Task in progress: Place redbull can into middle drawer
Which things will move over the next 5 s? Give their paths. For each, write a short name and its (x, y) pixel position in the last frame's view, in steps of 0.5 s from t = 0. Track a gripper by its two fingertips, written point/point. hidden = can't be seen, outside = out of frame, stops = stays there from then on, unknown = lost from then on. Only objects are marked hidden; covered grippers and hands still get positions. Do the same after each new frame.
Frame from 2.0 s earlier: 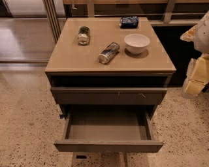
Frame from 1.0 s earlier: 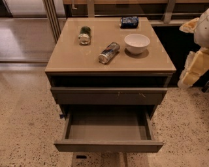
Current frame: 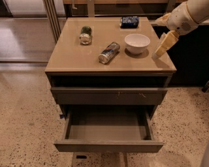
slim silver and blue Red Bull can: (109, 53) (109, 53) (109, 53) (109, 53) (109, 53) (109, 53) (109, 53) (109, 53) (109, 53) (108, 54) (105, 55)
robot gripper with yellow fingers: (154, 58)/(156, 22) (144, 43)/(148, 19) (133, 28)/(139, 16) (122, 29)/(131, 20) (112, 30)/(122, 23) (104, 31)/(116, 27) (101, 34)/(114, 30) (93, 38)/(111, 36) (89, 41)/(112, 44) (88, 45)/(114, 51) (88, 49)/(112, 52)

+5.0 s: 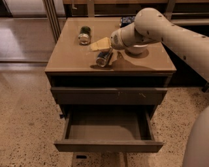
slim silver and blue Red Bull can: (105, 55) (104, 55) (105, 56) (103, 56) (100, 57) (100, 59) (101, 59) (106, 59) (112, 60) (116, 66) (117, 76)
robot gripper with yellow fingers: (88, 49)/(112, 52) (87, 49)/(111, 53) (84, 51)/(111, 55) (86, 52)/(108, 56) (88, 52)/(105, 56) (89, 53)/(101, 55) (88, 53)/(101, 54) (94, 51)/(103, 54) (100, 49)/(105, 53) (104, 53)/(108, 56) (105, 62)/(109, 63)

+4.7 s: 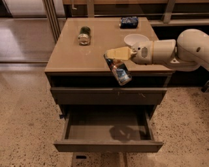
slim silver and blue Red Bull can: (118, 69) (116, 80) (114, 92) (113, 108) (116, 122) (119, 128) (119, 127) (120, 127) (122, 129) (124, 127) (126, 127)
robot gripper with yellow fingers: (105, 54)/(109, 56) (105, 66)/(109, 67) (104, 77)/(110, 77) (104, 93)/(111, 92) (109, 107)/(117, 106) (114, 114)/(122, 113) (115, 114)/(123, 114) (117, 115)/(124, 115) (121, 116)/(127, 118) (123, 115)/(129, 118) (125, 115)/(131, 118)

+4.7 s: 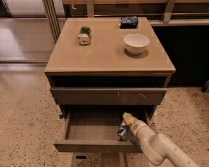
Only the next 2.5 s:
slim silver and blue Red Bull can: (124, 127) (126, 127) (128, 127) (128, 127) (125, 125) (122, 122)
robot gripper with yellow fingers: (124, 114)/(129, 117) (126, 115)/(131, 118) (128, 116)/(133, 119) (129, 116)/(134, 120) (127, 114)/(135, 121) (124, 113)/(135, 122)

